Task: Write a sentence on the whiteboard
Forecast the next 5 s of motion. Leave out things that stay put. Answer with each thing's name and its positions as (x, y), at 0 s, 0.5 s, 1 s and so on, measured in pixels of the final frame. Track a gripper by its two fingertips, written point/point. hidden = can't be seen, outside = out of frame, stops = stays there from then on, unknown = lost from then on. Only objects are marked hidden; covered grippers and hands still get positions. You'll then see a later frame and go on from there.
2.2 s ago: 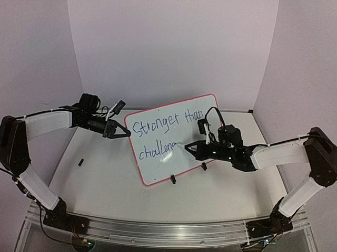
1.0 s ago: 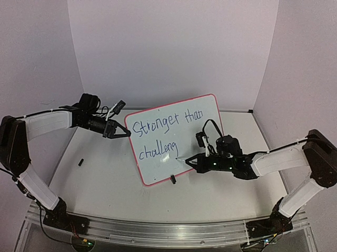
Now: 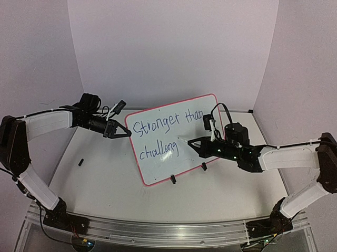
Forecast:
white marker pen: (191, 143) (191, 147) (191, 148) (193, 147) (191, 145) (193, 151) (194, 148) (195, 144) (195, 143) (195, 145) (197, 148)
right gripper: (187, 144)/(189, 141) (187, 148)/(188, 145) (187, 149)/(187, 146) (189, 147)/(190, 144) (187, 145)/(188, 142) (189, 151)/(190, 149) (190, 148)/(191, 145) (191, 144)/(192, 141) (191, 143)/(192, 141) (191, 145)/(192, 143) (193, 148)/(194, 145)

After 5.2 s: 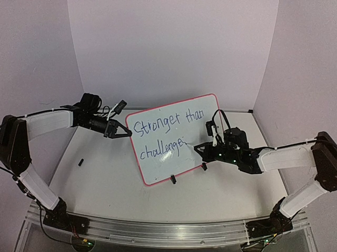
white marker pen: (197, 149) (198, 152) (200, 149) (202, 149) (203, 146) (203, 143) (204, 141) (210, 134) (217, 132) (222, 131) (223, 132)
left gripper: (132, 135)/(132, 132) (132, 135)/(132, 132) (132, 135)/(132, 132) (132, 135)/(132, 132) (132, 135)/(132, 132) (132, 136)/(132, 133) (134, 139)/(134, 137) (122, 138)/(122, 135) (102, 143)/(103, 139) (84, 157)/(90, 153) (76, 166)/(87, 161)
right gripper: (194, 149)/(194, 146) (194, 152)/(195, 150) (196, 149)/(197, 147) (198, 149)/(198, 146) (199, 146)/(199, 143) (200, 143)/(201, 140) (201, 141)/(202, 138) (207, 134)/(207, 132) (213, 132)/(214, 129) (218, 131)/(219, 128) (220, 132)/(220, 129)

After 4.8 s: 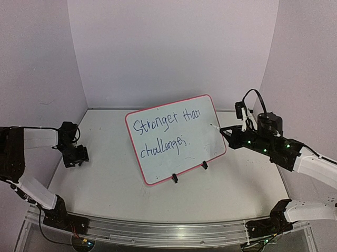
white marker pen: (223, 131) (224, 133) (224, 133) (225, 132) (227, 131) (225, 133) (216, 138) (208, 144) (202, 150) (197, 157) (195, 160)
dark blue marker cap: (81, 162) hidden hidden hidden hidden hidden hidden (167, 162) (170, 167) (172, 170) (173, 169)
left gripper: (74, 166)/(87, 161) (79, 166)/(86, 162) (82, 164)/(85, 162) (82, 157)/(85, 155) (82, 149)/(84, 147) (95, 148)/(97, 146) (125, 155)/(127, 153) (155, 163)/(157, 160) (167, 170)/(168, 167) (168, 173)/(170, 170) (168, 172)/(170, 169)
right gripper: (220, 131)/(220, 128) (220, 133)/(221, 130) (220, 133)/(221, 130) (221, 132)/(222, 129) (223, 132)/(224, 129) (221, 134)/(222, 130) (214, 139)/(214, 136) (207, 145)/(207, 142) (202, 152)/(201, 148) (197, 158)/(196, 155) (196, 162)/(194, 159)

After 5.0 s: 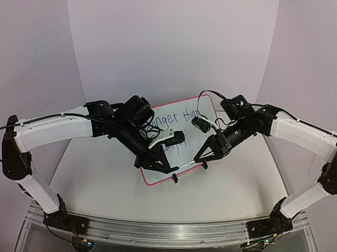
white marker pen: (195, 160) (195, 160) (196, 160) (198, 158) (197, 159) (196, 160) (195, 160) (194, 162) (192, 163) (189, 162) (187, 164)
left gripper: (168, 172)/(170, 169) (169, 172)/(170, 169) (169, 172)/(171, 169) (169, 172)/(171, 169) (169, 172)/(171, 169) (169, 172)/(171, 169) (169, 172)/(171, 169) (169, 173)/(170, 170) (169, 173)/(170, 170) (169, 172)/(171, 169) (177, 165)/(179, 162)
right gripper: (196, 162)/(194, 159) (196, 162)/(194, 159) (196, 162)/(195, 159) (198, 160)/(197, 157) (197, 161)/(195, 158) (196, 161)/(195, 158) (196, 162)/(194, 159) (194, 163)/(193, 160) (192, 164)/(191, 161) (189, 164)/(187, 161) (187, 165)/(185, 162)

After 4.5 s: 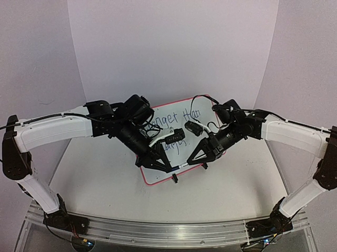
white marker pen: (189, 162) (187, 164) (186, 162) (193, 152) (192, 140) (192, 138) (192, 138) (191, 139) (191, 140) (190, 141) (188, 142)
dark blue marker cap: (173, 169) (172, 170) (172, 168) (178, 156) (177, 141) (177, 139) (177, 139) (176, 140) (176, 141) (175, 143) (174, 144)
left gripper: (170, 172)/(171, 169) (178, 165)/(179, 162) (182, 159)/(183, 157) (167, 152)/(167, 149) (168, 141)/(168, 137) (171, 144)/(171, 140) (172, 144)/(172, 140) (173, 143)/(173, 139) (173, 144)/(174, 140) (172, 146)/(173, 142) (171, 148)/(172, 144)
right gripper: (189, 164)/(187, 161) (187, 165)/(185, 162) (186, 164)/(184, 161) (191, 155)/(190, 151) (191, 141)/(191, 138) (192, 139)/(191, 136) (191, 140)/(191, 137) (190, 141)/(190, 138) (190, 142)/(190, 139) (189, 143)/(188, 140) (187, 144)/(186, 141)

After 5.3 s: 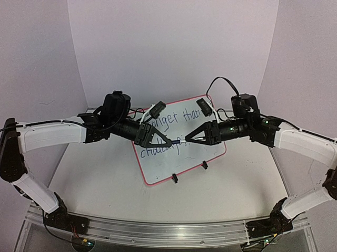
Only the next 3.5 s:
white marker pen: (187, 140) (147, 98) (121, 100) (106, 137) (105, 150) (109, 155) stops
dark blue marker cap: (173, 142) (135, 103) (112, 106) (100, 142) (100, 156) (105, 162) (107, 165) (107, 165)
left gripper: (171, 145)/(172, 142) (135, 106)/(135, 103) (113, 109)/(113, 106) (102, 143)/(101, 140) (94, 145)/(93, 141) (88, 135)/(87, 129) (85, 135)/(83, 129) (83, 143)/(81, 137)
right gripper: (186, 141)/(185, 138) (217, 124)/(211, 115) (236, 121)/(230, 111) (245, 128)/(244, 119) (248, 131)/(247, 123) (248, 134)/(247, 124) (249, 140)/(248, 129) (251, 149)/(250, 136)

